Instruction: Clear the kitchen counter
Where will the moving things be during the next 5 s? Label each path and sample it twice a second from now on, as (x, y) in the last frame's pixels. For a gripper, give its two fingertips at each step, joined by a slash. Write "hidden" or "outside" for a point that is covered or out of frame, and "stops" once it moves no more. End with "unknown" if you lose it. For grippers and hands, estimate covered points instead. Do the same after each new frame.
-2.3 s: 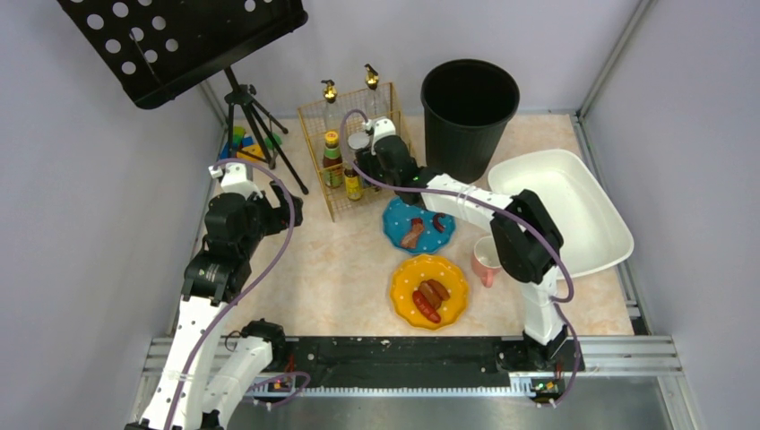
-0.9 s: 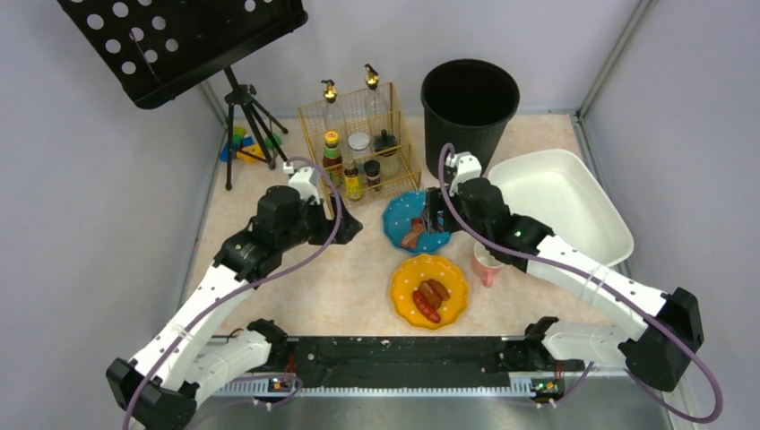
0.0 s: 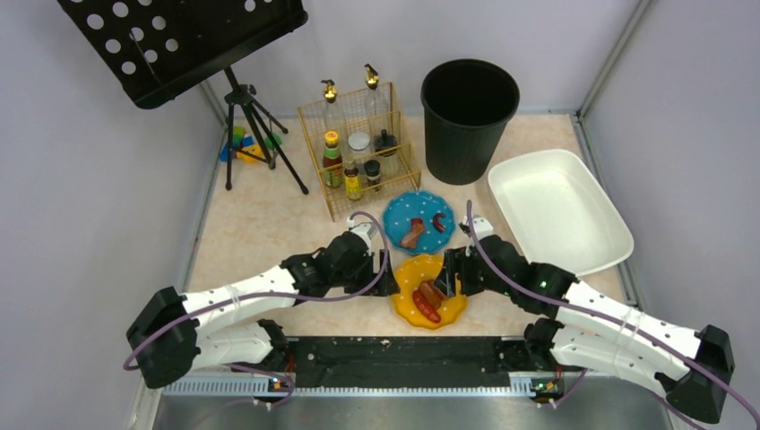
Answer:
yellow dotted plate: (429, 291) (429, 291) (428, 296) (423, 298) (406, 289) (395, 285) stops
red sausage: (425, 306) (425, 306) (422, 311) (416, 313) (401, 305) (392, 302) stops
brown chicken wing: (433, 292) (433, 292) (433, 297) (427, 299) (410, 290) (400, 286) stops
robot's left gripper: (374, 288)/(399, 289) (380, 297)/(402, 297) (390, 296)/(399, 295) (389, 293)/(390, 293) (366, 289)/(366, 288) (360, 290)/(360, 290) stops
robot's right gripper: (434, 281)/(456, 275) (443, 291)/(464, 287) (442, 292)/(464, 288) (443, 293)/(465, 290) (439, 293)/(461, 290) (430, 294)/(451, 293) (420, 288)/(440, 291) (415, 279)/(429, 282) (416, 275)/(425, 277) stops

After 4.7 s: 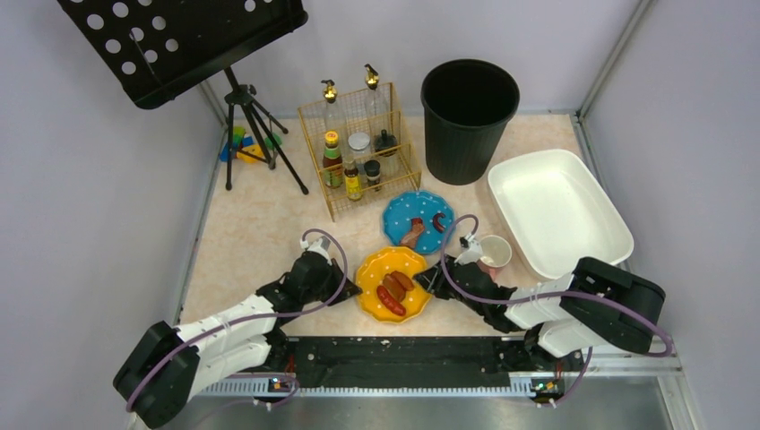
yellow dotted plate: (394, 284) (392, 285) (389, 288) (382, 285) (374, 274) (368, 261) (369, 251) (380, 236) (394, 198) (412, 137) (445, 91)
red sausage: (391, 301) (389, 302) (376, 314) (367, 313) (357, 302) (350, 288) (352, 277) (360, 260) (371, 219) (384, 155) (414, 103)
brown chicken wing: (398, 285) (397, 286) (394, 288) (386, 285) (378, 274) (372, 261) (374, 251) (384, 237) (399, 200) (417, 140) (448, 94)
robot's left gripper: (359, 291)/(359, 291) (359, 291)/(359, 291) (355, 296)/(356, 296) (346, 295)/(354, 293) (334, 281)/(348, 278) (326, 265)/(342, 261) (322, 257)/(338, 252) (314, 249)/(330, 244) (301, 250)/(317, 244) (308, 261)/(325, 255) (315, 263)/(331, 258)
robot's right gripper: (414, 275)/(420, 277) (414, 275)/(419, 276) (412, 279)/(416, 280) (405, 275)/(408, 276) (397, 265)/(400, 267) (393, 252)/(396, 255) (394, 243)/(396, 246) (406, 230)/(408, 233) (422, 200)/(424, 204) (440, 140)/(441, 145) (471, 97)/(472, 103)

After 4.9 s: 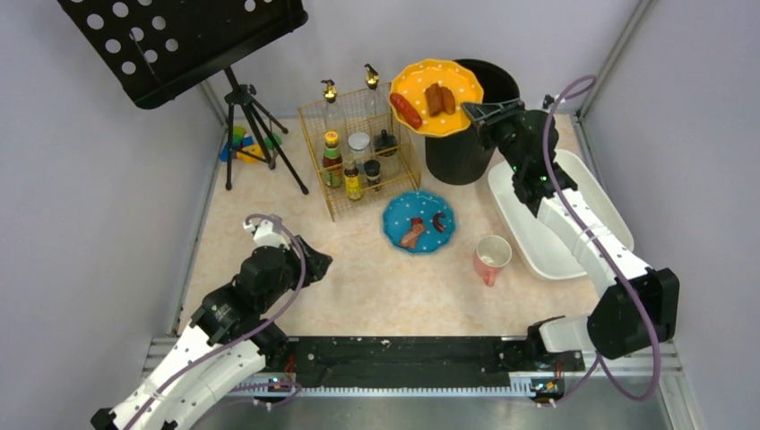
yellow dotted plate: (436, 97) (483, 66) (486, 68) (489, 71) (481, 73) (475, 70) (490, 71) (520, 100) (551, 129) (560, 168) (553, 204)
red sausage: (405, 110) (450, 74) (456, 83) (463, 93) (463, 106) (462, 115) hidden hidden hidden hidden hidden
brown chicken wing: (439, 100) (485, 68) (483, 74) (480, 80) (471, 89) (463, 96) hidden hidden hidden hidden hidden
robot's left gripper: (313, 263)/(330, 257) (321, 263)/(337, 258) (325, 263)/(341, 258) (325, 266)/(341, 262) (325, 267)/(340, 263) (323, 268)/(339, 264) (324, 269)/(340, 265) (326, 269)/(341, 265) (329, 271)/(345, 268) (333, 274)/(349, 272) (331, 278)/(357, 277)
robot's right gripper: (465, 104)/(466, 110) (509, 75)/(509, 82) (513, 75)/(515, 81) (514, 69)/(519, 73) (505, 56)/(512, 57) (488, 40)/(496, 39) (498, 31)/(506, 30) (539, 24)/(548, 26) (617, 77)/(626, 82) (590, 163)/(597, 168) (594, 200)/(598, 206)

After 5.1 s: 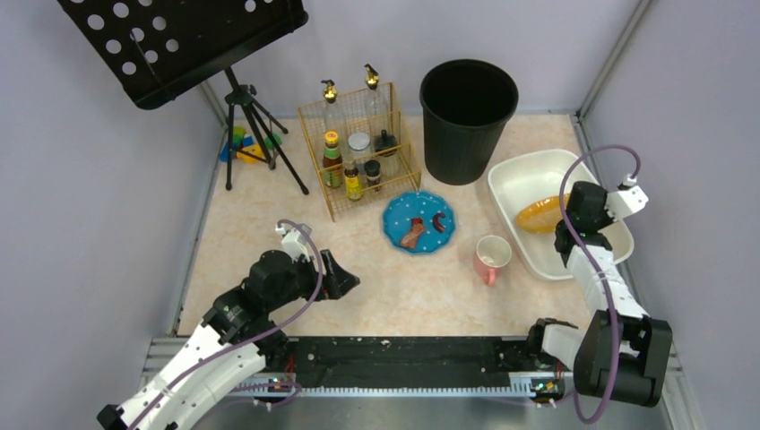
yellow dotted plate: (551, 214) (543, 205) stops
robot's left gripper: (332, 280)/(358, 279) (337, 289)/(360, 288) (338, 289)/(362, 288) (338, 289)/(362, 289) (339, 290)/(362, 289) (342, 286)/(366, 285) (344, 281)/(369, 276) (349, 278)/(373, 272) stops
robot's right gripper: (589, 208)/(593, 213) (579, 208)/(582, 213) (573, 210)/(575, 216) (567, 221)/(571, 231) (569, 208)/(578, 225) (561, 176)/(576, 193) (480, 182)/(498, 186) (451, 190)/(462, 190) (449, 200)/(455, 200) (448, 210)/(454, 210) (449, 215)/(450, 215)

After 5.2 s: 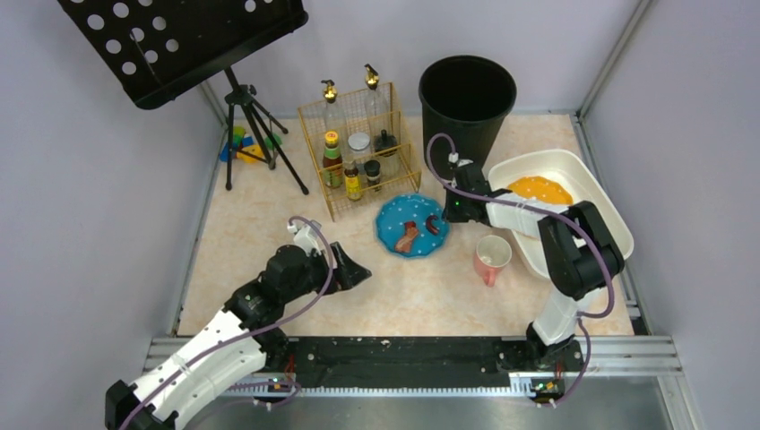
blue dotted plate: (412, 226) (394, 253) (388, 262) (383, 272) (380, 278) (384, 279) stops
toy chicken drumstick: (407, 238) (392, 267) (386, 277) (380, 287) (377, 293) stops
dark red shrimp: (432, 225) (416, 250) (410, 259) (404, 267) (402, 273) (405, 276) (407, 275) (407, 276) (405, 278) (402, 281) (399, 284)
robot's left gripper: (347, 277)/(369, 272) (340, 282)/(363, 275) (330, 294)/(354, 282) (331, 299)/(350, 290) (339, 291)/(346, 287) (348, 284)/(349, 283) stops
robot's right gripper: (443, 217)/(444, 217) (427, 241)/(428, 241) (410, 261)/(411, 261) (410, 270)/(421, 268) (417, 276)/(432, 275) (420, 278)/(434, 279) (422, 280)/(437, 283) (420, 279)/(433, 283) (408, 275)/(417, 279) (402, 275)/(408, 278) (401, 274)/(406, 276)

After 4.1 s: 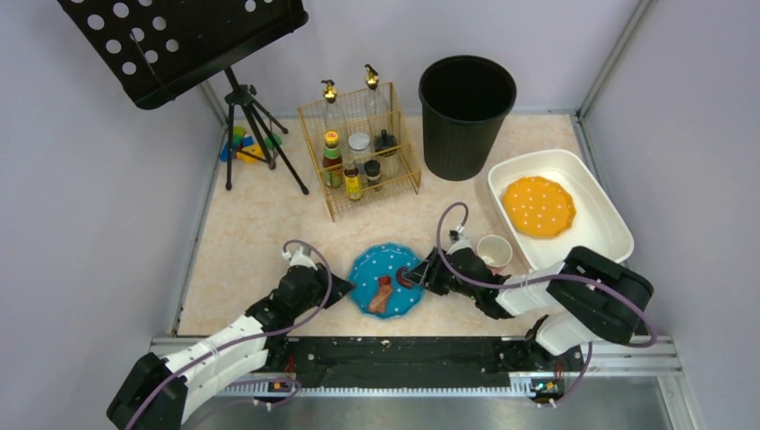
blue dotted plate: (387, 280) (388, 281) (388, 281) (388, 281) (391, 267) (398, 238) (408, 197) (417, 154) (440, 106) (479, 78) (491, 73)
toy chicken drumstick: (381, 296) (381, 297) (380, 297) (380, 297) (382, 284) (386, 254) (394, 211) (401, 166) (422, 113) (461, 83) (474, 80)
dark red shrimp: (404, 278) (401, 282) (398, 285) (395, 288) (399, 275) (405, 247) (414, 207) (422, 165) (441, 115) (479, 87) (491, 80)
robot's left gripper: (353, 286)/(354, 285) (352, 286)/(354, 285) (353, 290)/(354, 289) (352, 291)/(363, 285) (348, 279)/(361, 273) (338, 272)/(352, 265) (335, 275)/(349, 268) (335, 277)/(349, 270) (335, 279)/(349, 272) stops
robot's right gripper: (404, 275)/(413, 279) (402, 275)/(407, 278) (401, 274)/(406, 276) (404, 273)/(408, 275) (408, 261)/(412, 264) (412, 248)/(415, 251) (419, 206)/(421, 210) (440, 152)/(441, 157) (462, 108)/(462, 114) (501, 78)/(501, 86) (510, 74)/(512, 81)

